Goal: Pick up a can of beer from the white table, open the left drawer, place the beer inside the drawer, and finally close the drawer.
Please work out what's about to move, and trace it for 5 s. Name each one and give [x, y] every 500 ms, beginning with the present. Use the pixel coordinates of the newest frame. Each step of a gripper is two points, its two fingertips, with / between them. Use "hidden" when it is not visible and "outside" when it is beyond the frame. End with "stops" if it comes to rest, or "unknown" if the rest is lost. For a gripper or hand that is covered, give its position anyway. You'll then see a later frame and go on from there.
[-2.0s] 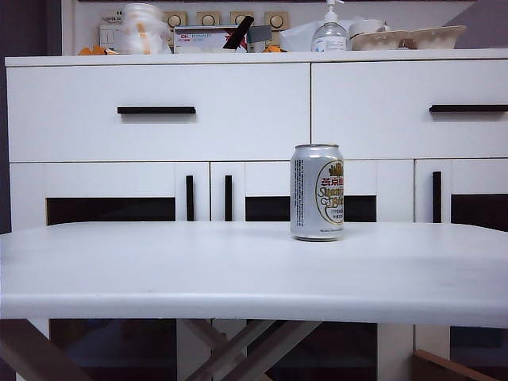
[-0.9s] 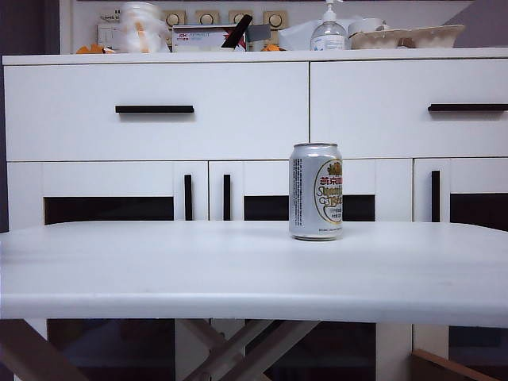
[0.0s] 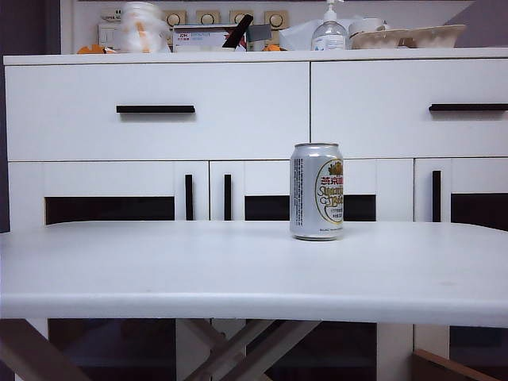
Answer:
robot's left gripper: outside outside [91, 7]/[91, 6] [109, 57]/[110, 56] [130, 79]/[130, 78] [138, 118]/[141, 94] [143, 122]/[147, 84] [155, 128]/[159, 93] [158, 113]/[158, 107] [161, 111]/[161, 108] [165, 111]/[166, 107]

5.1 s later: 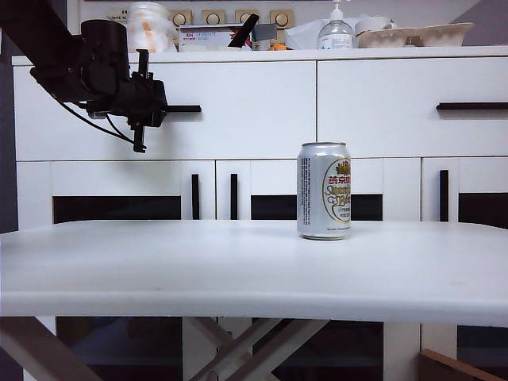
silver beer can: [324, 191] [321, 191] [320, 191] [335, 191] [337, 191] [337, 191] [335, 191] [335, 191] stops
white drawer with black handle: [165, 111] [161, 108] [157, 104] [164, 103] [165, 100] [166, 97] [167, 90] [167, 87] [167, 87] [168, 80] [167, 76]
robot's left gripper: [166, 111]/[166, 107] [157, 111]/[157, 106] [155, 108]/[156, 104] [164, 104]/[164, 99] [162, 103]/[162, 98] [154, 100]/[154, 95] [141, 96]/[141, 90] [133, 92]/[133, 86] [136, 90]/[136, 85] [118, 90]/[118, 84] [105, 89]/[105, 83]

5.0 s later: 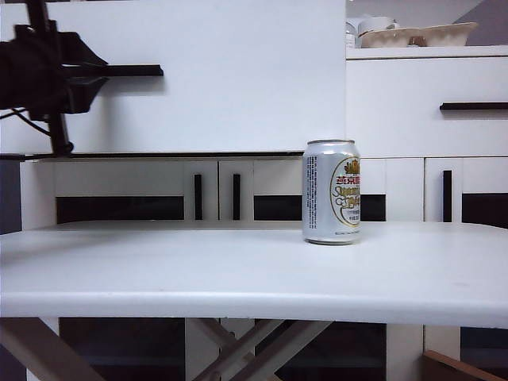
robot's left gripper: [104, 90]/[103, 84] [90, 90]/[90, 83] [89, 90]/[89, 83] [86, 108]/[84, 81] [80, 113]/[75, 62] outside outside outside outside outside outside
robot's right gripper: outside outside outside outside outside outside outside outside outside [391, 11]/[391, 12] [396, 54]/[402, 57]

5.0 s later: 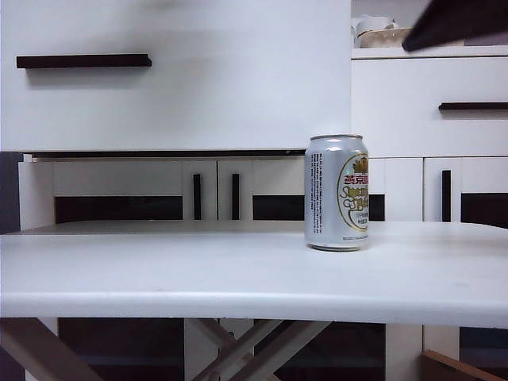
silver beer can: [337, 194] [337, 194] [337, 194] [337, 194] [337, 194] [336, 194] [335, 193] [343, 174] [366, 82] [387, 10] hidden
robot's right gripper: [397, 51]/[400, 53] [365, 85]/[408, 110] [343, 130]/[388, 145] [320, 159]/[363, 171] [292, 169]/[336, 177] [295, 187]/[341, 194] [301, 189]/[333, 195] [306, 174]/[339, 183] [328, 62]/[361, 80] outside outside

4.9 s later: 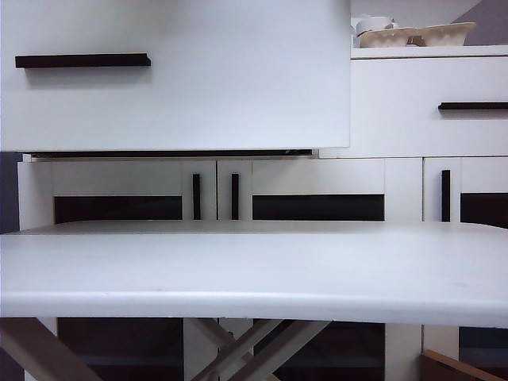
robot's right gripper: outside outside outside outside outside outside [212, 12]/[242, 18] [213, 15]/[249, 12] outside outside outside

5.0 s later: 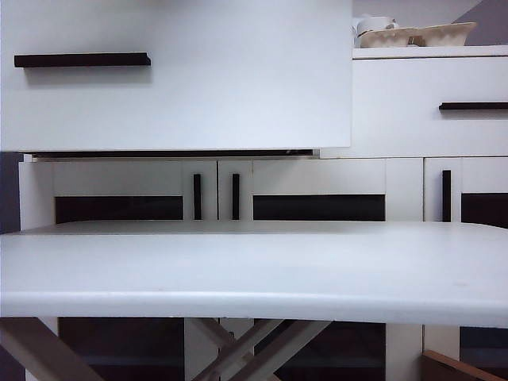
robot's left gripper: outside outside outside outside outside outside outside outside outside outside [87, 16]/[88, 15]
robot's right gripper: outside outside outside outside outside outside outside outside outside [272, 4]/[273, 4] [285, 16]/[286, 16]

